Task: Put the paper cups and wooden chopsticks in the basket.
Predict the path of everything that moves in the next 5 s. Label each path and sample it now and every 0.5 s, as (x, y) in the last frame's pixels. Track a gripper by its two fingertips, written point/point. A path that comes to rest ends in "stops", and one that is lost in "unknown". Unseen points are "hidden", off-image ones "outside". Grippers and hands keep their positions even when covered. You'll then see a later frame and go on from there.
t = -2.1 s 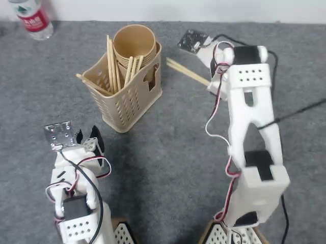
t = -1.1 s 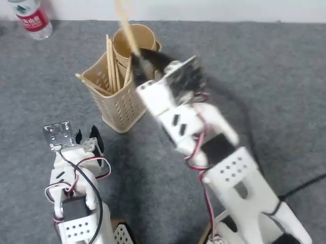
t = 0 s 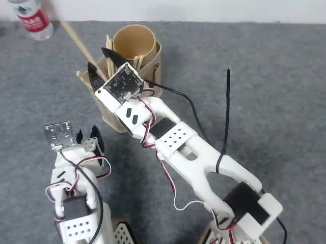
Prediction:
wooden chopstick: (87, 56) (94, 58) (102, 59) (104, 59) (104, 59) (104, 59) (104, 59) (115, 70) (124, 78) (154, 85) (169, 85)
wooden chopstick: (100, 89) (100, 89) (100, 88) (100, 88) (100, 88) (100, 88) (101, 88) (110, 84) (116, 83) (142, 87) (159, 84)
beige plastic basket: (125, 86) (125, 86) (125, 86) (125, 86) (125, 86) (125, 86) (125, 86) (130, 90) (136, 92) (163, 98) (180, 99)
stack of brown paper cups: (135, 56) (135, 56) (135, 56) (135, 56) (135, 56) (135, 56) (135, 56) (147, 69) (157, 79) (185, 95) (201, 97)
bunch of wooden chopsticks: (115, 81) (115, 81) (115, 81) (115, 81) (115, 81) (115, 81) (115, 81) (119, 86) (124, 90) (149, 98) (165, 97)
left gripper: (80, 129)/(95, 126) (79, 128)/(94, 124) (78, 127)/(93, 123) (73, 110)/(90, 108) (79, 86)/(101, 87) (85, 79)/(107, 81) (90, 82)/(103, 84) (93, 84)/(101, 85) (97, 84)/(103, 85) (123, 89)/(128, 91) (137, 89)/(146, 92)
right gripper: (89, 62)/(102, 48) (148, 85)/(161, 74) (207, 108)/(220, 100) (233, 131)/(246, 126) (232, 140)/(244, 136) (232, 140)/(244, 136) (232, 140)/(244, 136) (232, 140)/(244, 136) (232, 140)/(244, 136) (233, 139)/(245, 136) (239, 131)/(252, 128)

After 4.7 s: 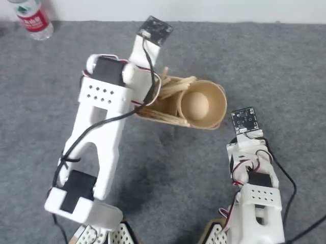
wooden chopstick: (172, 89) (168, 81) (163, 73) (163, 68) (164, 68) (164, 68) (165, 68) (170, 70) (171, 79) (171, 91) (173, 102)
wooden chopstick: (158, 88) (159, 81) (159, 74) (161, 70) (162, 69) (163, 69) (163, 69) (168, 71) (170, 79) (169, 92) (172, 104)
beige plastic basket: (179, 102) (180, 96) (181, 90) (181, 88) (180, 88) (180, 88) (180, 88) (184, 89) (187, 96) (187, 103) (184, 113)
stack of brown paper cups: (201, 104) (200, 92) (199, 80) (199, 75) (199, 75) (200, 75) (201, 76) (205, 81) (209, 87) (210, 97) (208, 111)
bunch of wooden chopsticks: (165, 102) (166, 93) (167, 84) (167, 79) (167, 79) (167, 79) (167, 79) (172, 82) (174, 90) (172, 102) (169, 116)
left gripper: (139, 93)/(144, 95) (136, 87)/(147, 90) (133, 81)/(150, 85) (123, 66)/(144, 69) (114, 60)/(136, 61) (114, 70)/(136, 72) (118, 85)/(139, 89) (111, 93)/(131, 95) (114, 96)/(133, 99) (117, 101)/(136, 104) (115, 101)/(133, 102)
right gripper: (234, 139)/(246, 136) (242, 125)/(256, 122) (251, 110)/(267, 109) (243, 82)/(262, 79) (223, 69)/(243, 66) (214, 73)/(232, 69) (213, 75)/(228, 72) (219, 82)/(229, 79) (223, 88)/(230, 84) (224, 96)/(231, 92) (222, 108)/(230, 104)

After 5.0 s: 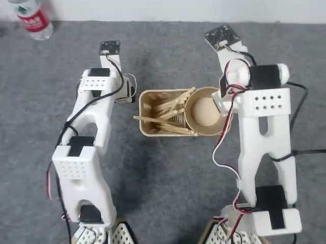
wooden chopstick: (173, 102) (172, 101) (170, 90) (169, 80) (168, 74) stops
wooden chopstick: (172, 104) (170, 102) (168, 91) (167, 81) (166, 74) stops
beige plastic basket: (184, 113) (182, 110) (184, 103) (186, 97) (186, 93) stops
stack of brown paper cups: (208, 111) (205, 110) (206, 97) (206, 84) (207, 76) stops
bunch of wooden chopsticks: (169, 116) (167, 113) (169, 102) (171, 90) (173, 83) stops
left gripper: (115, 101)/(133, 102) (114, 101)/(133, 102) (113, 100)/(132, 101) (113, 100)/(131, 101) (100, 91)/(120, 90) (64, 90)/(86, 87) (58, 106)/(80, 102) (68, 133)/(87, 130) (77, 144)/(93, 142) (90, 159)/(105, 158) (94, 165)/(109, 165)
right gripper: (222, 108)/(230, 104) (220, 107)/(228, 104) (237, 88)/(251, 86) (254, 70)/(273, 67) (265, 75)/(285, 73) (255, 96)/(274, 95) (248, 101)/(267, 103) (232, 127)/(251, 131) (233, 143)/(249, 147) (231, 158)/(245, 161) (230, 166)/(242, 168)

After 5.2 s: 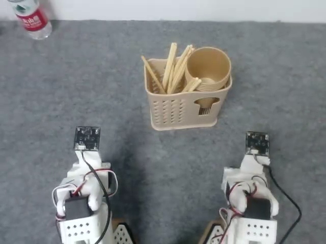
left gripper: (94, 165)/(109, 165) (109, 163)/(124, 164) (105, 162)/(119, 162) stops
right gripper: (229, 168)/(241, 169) (215, 169)/(228, 168) (222, 168)/(235, 168) (226, 167)/(238, 168) stops

